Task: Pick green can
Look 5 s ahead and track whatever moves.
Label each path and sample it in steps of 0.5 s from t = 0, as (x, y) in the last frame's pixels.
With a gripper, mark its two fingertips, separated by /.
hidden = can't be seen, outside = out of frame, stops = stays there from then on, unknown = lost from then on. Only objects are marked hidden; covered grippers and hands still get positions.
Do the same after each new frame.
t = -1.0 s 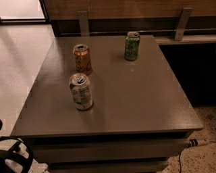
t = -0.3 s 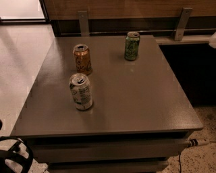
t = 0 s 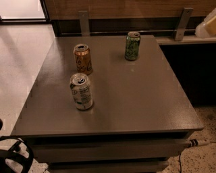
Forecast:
robot gripper: (197, 33)/(215, 2) (169, 25)/(206, 0) (156, 23)/(198, 0) (151, 24)/(190, 0) (144, 29)/(181, 5) (137, 37)/(171, 13) (129, 44)/(162, 21) (128, 47)/(158, 27) (126, 50)/(154, 32) (124, 51)/(150, 34) (122, 51)/(145, 36)

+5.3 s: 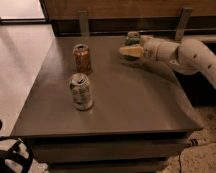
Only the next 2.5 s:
green soda can: (132, 46) (131, 47) (130, 47) (130, 46) (132, 43) (134, 41)
robot gripper: (120, 51)/(141, 37) (122, 47)/(134, 39) (123, 46)/(131, 40) (122, 46)/(131, 39) (124, 43)/(133, 35) (126, 41)/(135, 33)

